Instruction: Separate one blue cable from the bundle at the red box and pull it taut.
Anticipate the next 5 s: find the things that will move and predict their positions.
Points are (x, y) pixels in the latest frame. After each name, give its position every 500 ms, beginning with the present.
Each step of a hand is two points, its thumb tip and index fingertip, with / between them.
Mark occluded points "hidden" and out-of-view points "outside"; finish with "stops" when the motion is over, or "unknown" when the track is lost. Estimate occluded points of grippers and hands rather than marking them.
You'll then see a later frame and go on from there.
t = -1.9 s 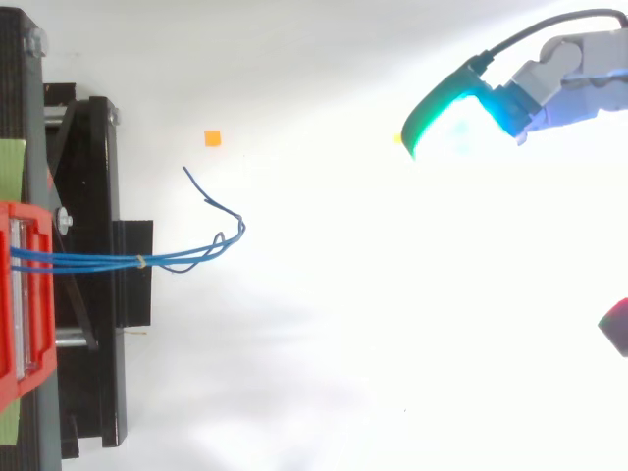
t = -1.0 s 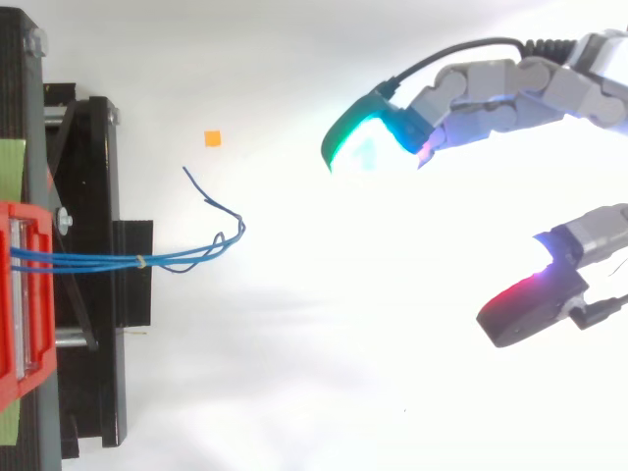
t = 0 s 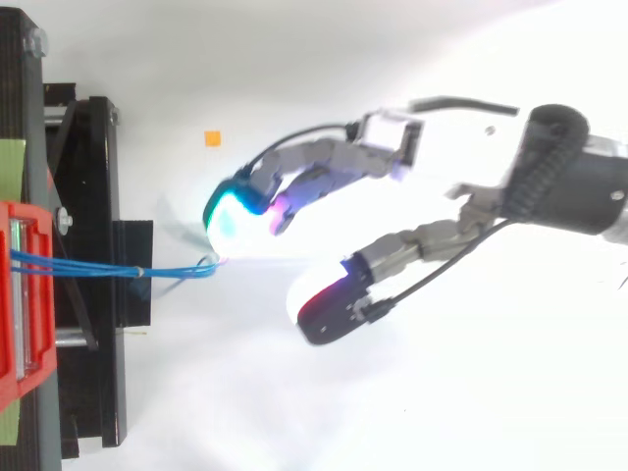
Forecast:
blue cable: (147, 270) (155, 267) (161, 266) (163, 268) (163, 265) (163, 257) (162, 248) (158, 257) (163, 268) (165, 290) (167, 306)
tied blue cable bundle: (141, 273) (146, 271) (150, 271) (151, 272) (151, 269) (151, 262) (151, 253) (150, 262) (151, 272) (151, 293) (152, 308)
robot hand: (294, 313)/(224, 252) (296, 317)/(211, 248) (263, 321)/(172, 255) (216, 334)/(134, 278) (203, 345)/(128, 293) (201, 345)/(130, 297) (201, 332)/(134, 287) (204, 314)/(137, 267) (197, 339)/(131, 293) (188, 345)/(136, 312) (185, 351)/(143, 326)

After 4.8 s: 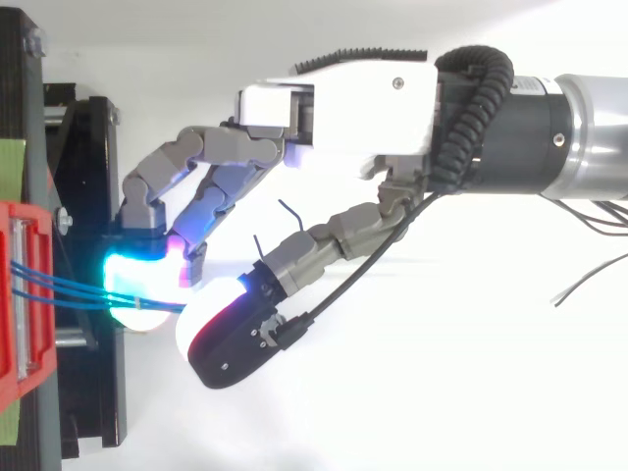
blue cable: (167, 304) (167, 309) (167, 313) (169, 310) (169, 313) (169, 312) (168, 313) (167, 314) (164, 313) (164, 315) (166, 320)
tied blue cable bundle: (151, 306) (153, 312) (155, 317) (155, 314) (156, 318) (155, 317) (155, 318) (155, 319) (153, 318) (153, 319) (153, 328)
robot hand: (184, 349)/(138, 324) (188, 353)/(150, 330) (192, 357)/(162, 336) (179, 339)/(166, 334) (193, 353)/(162, 333) (206, 363)/(158, 333) (202, 359)/(162, 335) (198, 355)/(166, 337) (204, 361)/(174, 339) (221, 375)/(177, 340) (206, 369)/(166, 344)

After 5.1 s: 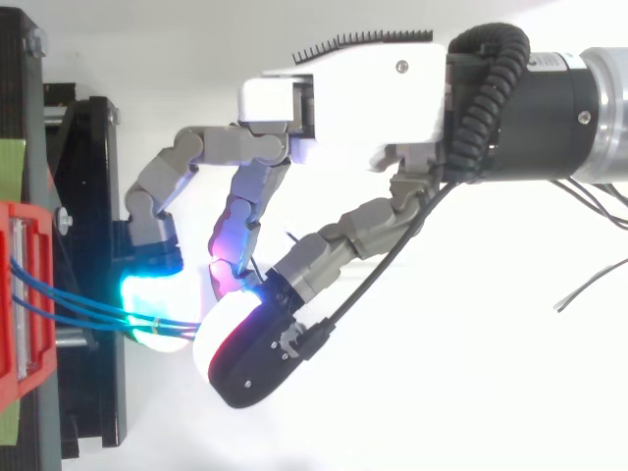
tied blue cable bundle: (153, 330) (151, 326) (152, 331) (153, 336) (153, 340) (153, 341) (151, 344) (149, 347) (149, 345) stops
robot hand: (201, 367)/(163, 345) (206, 369)/(179, 343) (212, 373)/(178, 344) (217, 377)/(177, 345) (216, 375)/(177, 345) (203, 363)/(178, 343) (220, 371)/(181, 344) (237, 380)/(185, 345) (201, 361)/(177, 342) (199, 356)/(181, 340) (200, 353)/(189, 338)

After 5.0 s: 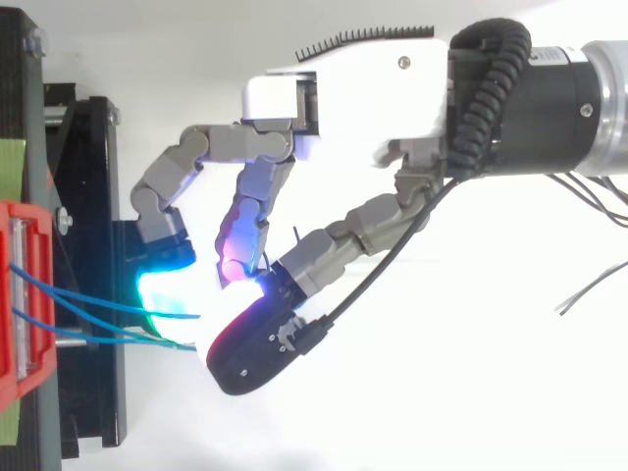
blue cable: (173, 315) (176, 320) (178, 324) (180, 327) (182, 328) (182, 327) (182, 325) (182, 324) (182, 322) (187, 314) (194, 300)
tied blue cable bundle: (149, 340) (149, 347) (149, 350) (149, 350) (149, 349) (149, 349) (149, 349) (149, 349) (149, 349) (151, 353) (154, 358)
robot hand: (200, 353)/(189, 338) (208, 357)/(199, 345) (213, 358)/(204, 348) (241, 365)/(230, 353) (278, 372)/(268, 360) (278, 370)/(268, 362) (275, 369)/(264, 363) (272, 368)/(261, 364) (272, 363)/(261, 362) (300, 357)/(287, 356) (346, 351)/(328, 349)

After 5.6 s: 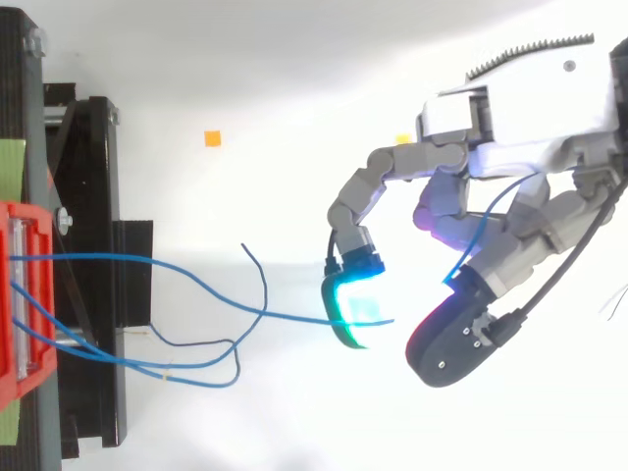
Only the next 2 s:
blue cable: (202, 284) (201, 291) (200, 296) stops
robot hand: (401, 343)/(378, 340) (398, 359)/(371, 348) (395, 371)/(366, 353) stops

